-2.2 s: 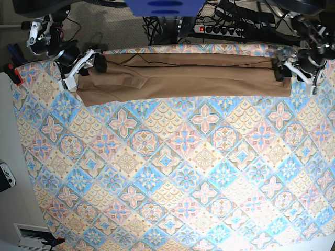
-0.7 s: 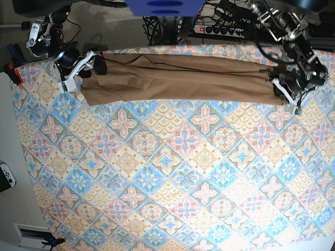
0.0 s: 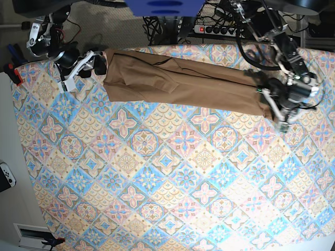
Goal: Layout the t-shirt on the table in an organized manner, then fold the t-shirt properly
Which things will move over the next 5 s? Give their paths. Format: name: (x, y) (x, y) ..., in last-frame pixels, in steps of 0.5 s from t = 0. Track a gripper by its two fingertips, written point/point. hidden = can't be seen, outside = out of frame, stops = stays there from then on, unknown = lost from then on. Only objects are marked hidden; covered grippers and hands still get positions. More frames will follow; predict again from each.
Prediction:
brown t-shirt: (183, 83) (176, 83) (171, 83) (168, 82) (168, 82) (168, 82) (168, 82) (161, 81) (153, 82) stops
robot's left gripper: (279, 118)/(276, 117) (233, 117)/(231, 116) (185, 103)/(183, 101) (170, 100)/(168, 98) (167, 106)/(153, 90) (194, 119)/(188, 114) (234, 116)/(234, 116) (208, 101)/(208, 101) (196, 116)/(195, 116) (206, 110)/(206, 110) (208, 110)/(208, 109)
robot's right gripper: (103, 66)/(90, 68) (103, 69)/(90, 71) (103, 73)/(90, 74) (103, 73)/(90, 74) (103, 73)/(90, 74) (103, 73)/(90, 75) (104, 73)/(91, 75) (116, 77)/(104, 80) (91, 80)/(80, 80) (97, 76)/(91, 73) (103, 66)/(95, 62)

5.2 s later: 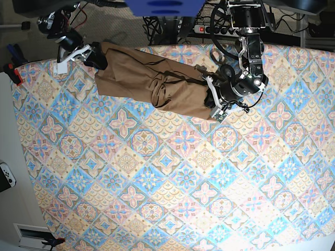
brown t-shirt: (155, 82) (160, 85) (158, 93) (147, 115) (152, 115) (160, 116) (166, 111) (171, 109) (172, 108) stops
robot's left gripper: (209, 110)/(209, 110) (212, 111)/(212, 110) (217, 110)/(217, 110) (206, 119)/(206, 119) (204, 117)/(204, 116) (192, 111)/(192, 111) (187, 113)/(187, 112) (194, 112)/(188, 109) (224, 113)/(212, 108) (235, 115)/(223, 110) (235, 115)/(223, 110)
robot's right gripper: (106, 61)/(98, 58) (145, 57)/(136, 57) (130, 81)/(129, 81) (103, 111)/(101, 111) (111, 116)/(109, 117) (130, 129)/(128, 131) (155, 116)/(154, 117) (162, 105)/(161, 106) (165, 101)/(158, 110) (182, 103)/(175, 114) (192, 96)/(183, 114)

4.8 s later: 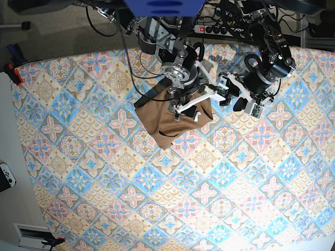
brown t-shirt: (173, 107) (173, 107) (173, 107) (173, 107) (171, 106) (170, 106) (172, 108) (175, 112) (171, 120) (165, 129) (159, 137)
robot's left gripper: (235, 115)/(223, 110) (235, 115)/(223, 110) (239, 114)/(229, 110) (226, 124)/(222, 122) (201, 133)/(199, 131) (193, 125)/(192, 125) (151, 96)/(150, 95) (166, 90)/(166, 90) (196, 115)/(196, 115) (194, 131)/(194, 131) (173, 148)/(173, 147)
robot's right gripper: (188, 93)/(178, 113) (198, 100)/(190, 115) (181, 120)/(181, 120) (166, 118)/(166, 118) (168, 107)/(168, 107) (135, 120)/(135, 120) (115, 120)/(115, 120) (115, 120)/(115, 120) (115, 120)/(115, 120) (115, 121)/(115, 121) (119, 103)/(119, 103)

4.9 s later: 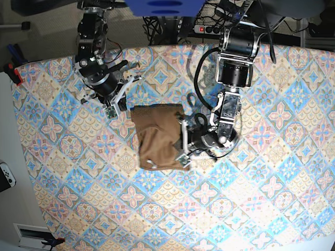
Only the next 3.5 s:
robot's left gripper: (178, 147)/(178, 147) (196, 152)/(196, 152) (229, 127)/(228, 127) (234, 91)/(234, 91) (234, 44)/(234, 44) (230, 19)/(229, 19) (227, 17)/(227, 17) (219, 21)/(219, 21)
robot's right gripper: (119, 103)/(119, 103) (118, 103)/(118, 103) (106, 94)/(106, 94) (88, 72)/(88, 72) (78, 49)/(78, 49) (85, 18)/(85, 18) (98, 15)/(98, 15) (115, 18)/(115, 18)

